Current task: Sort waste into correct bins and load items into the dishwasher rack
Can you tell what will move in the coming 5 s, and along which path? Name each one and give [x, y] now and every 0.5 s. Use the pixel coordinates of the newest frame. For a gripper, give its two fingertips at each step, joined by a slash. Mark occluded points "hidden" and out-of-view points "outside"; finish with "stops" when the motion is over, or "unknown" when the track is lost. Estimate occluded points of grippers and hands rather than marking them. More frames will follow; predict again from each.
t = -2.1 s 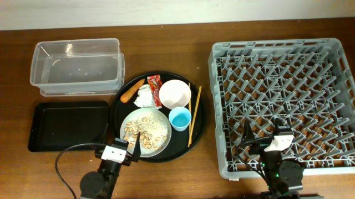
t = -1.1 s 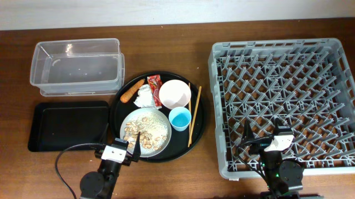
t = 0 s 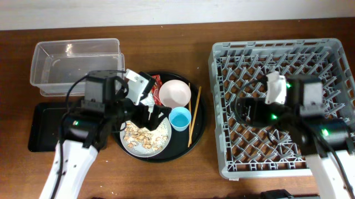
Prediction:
blue cup: [180, 118] [180, 120] [178, 113] [176, 101] [173, 101] [173, 100] [254, 113] [304, 138] [300, 140] stops
pale pink bowl: [175, 94] [175, 94] [175, 94] [175, 94] [175, 94] [175, 94] [175, 94] [175, 94] [175, 94] [175, 96] [224, 89]
wooden chopstick: [195, 116] [195, 116] [195, 116] [195, 116] [195, 116] [195, 116] [195, 116] [195, 116] [195, 116] [194, 116] [184, 116]
left gripper: [158, 123]/[169, 109] [168, 127]/[176, 116] [166, 115]/[170, 106] [160, 99]/[160, 92] [159, 99]/[159, 92] [159, 99]/[160, 92] [163, 99]/[162, 92] [163, 98]/[163, 94] [151, 106]/[150, 95] [131, 119]/[129, 96] [129, 121]/[128, 97]
right gripper: [237, 119]/[237, 100] [231, 117]/[231, 100] [217, 115]/[219, 97] [196, 111]/[200, 90] [177, 116]/[187, 90] [175, 113]/[184, 90] [254, 124]/[256, 106] [310, 134]/[301, 119] [262, 113]/[258, 100] [188, 103]/[188, 91] [228, 94]/[228, 86]

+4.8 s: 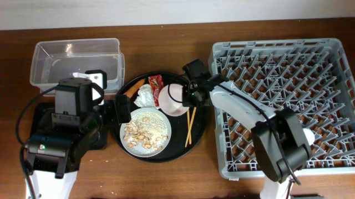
pale pink bowl: [174, 99] [281, 77] [287, 81] [263, 88] [257, 90] [257, 90] hidden hidden [257, 90] [257, 90] hidden
wooden chopstick: [188, 114] [188, 114] [188, 114] [188, 114] [192, 109] [212, 85] [226, 99] [223, 105] [222, 107] stops
wooden chopstick: [193, 117] [174, 115] [172, 114] [172, 114] [172, 114] [172, 114] [172, 114] [172, 114] [177, 115] [227, 95] [221, 106]
right gripper: [185, 103]/[185, 95] [276, 83]/[276, 75] [274, 83]/[276, 75] [213, 104]/[209, 94] [194, 114]/[186, 113] [211, 92]/[211, 92] [219, 103]/[223, 103] [186, 110]/[193, 110] [175, 113]/[179, 113] [225, 92]/[229, 92] [206, 118]/[204, 99]

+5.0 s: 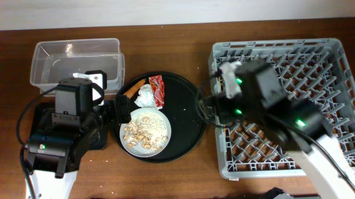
red wrapper: [156, 90] [156, 90] [156, 90] [157, 91] [157, 91] [154, 86] [147, 77] [140, 67] [107, 69] [102, 69] [101, 69]
crumpled white napkin: [146, 97] [146, 97] [146, 97] [146, 97] [146, 97] [147, 97] [150, 97] [153, 97] [153, 97] [153, 97] [152, 89]
orange carrot: [132, 91] [132, 91] [132, 91] hidden hidden hidden hidden [141, 86] [141, 86] hidden hidden
left gripper: [129, 121]/[128, 97] [129, 121]/[128, 97] [129, 121]/[128, 97] [145, 112]/[138, 97] [161, 104]/[149, 98] [162, 95]/[150, 91] [153, 84]/[145, 79] [144, 73]/[140, 66] [118, 69]/[113, 54] [151, 91]/[138, 86] [158, 94]/[149, 92]
right gripper: [206, 118]/[204, 99] [221, 122]/[235, 110] [235, 126]/[265, 121] [235, 125]/[265, 120] stops

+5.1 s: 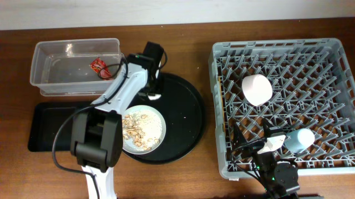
crumpled white napkin: [152, 87] [105, 67] [100, 67] [97, 66] hidden [98, 66] [98, 66] [98, 66] [98, 66] hidden [98, 66]
orange carrot: hidden [141, 86] [141, 86] [141, 85] [123, 85] [80, 129] [77, 136] stops
pale grey plate: [140, 129] [140, 129] [140, 129] [140, 129] [140, 129] [140, 129] [140, 129] [140, 127] [129, 117] [86, 116] [82, 111]
rice and peanut shell scraps: [139, 130] [139, 130] [139, 130] [139, 130] [139, 130] [139, 130] [139, 130] [139, 127] [128, 117] [87, 121] [82, 126]
left gripper: [158, 93]/[150, 91] [118, 65]/[114, 56] [139, 84]/[130, 75] [141, 92]/[134, 87] [126, 94]/[121, 89] [96, 131]/[100, 118] [151, 126]/[152, 117] [164, 138]/[168, 133] [154, 122]/[157, 117] [108, 106]/[110, 101] [92, 101]/[94, 96]

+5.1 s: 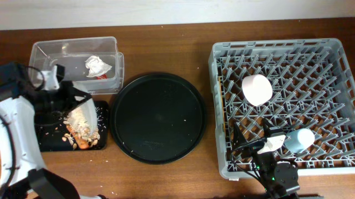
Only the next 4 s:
pale grey plate: [81, 109] [73, 112] [158, 78] [223, 59] [232, 80] stops
left gripper: [89, 99]/[91, 95] [70, 113]/[71, 108] [158, 89]/[160, 85] [219, 76]/[220, 69] [203, 90]/[203, 74] [118, 130]/[113, 105] [121, 131]/[115, 108] [124, 130]/[107, 117] [127, 129]/[99, 125]

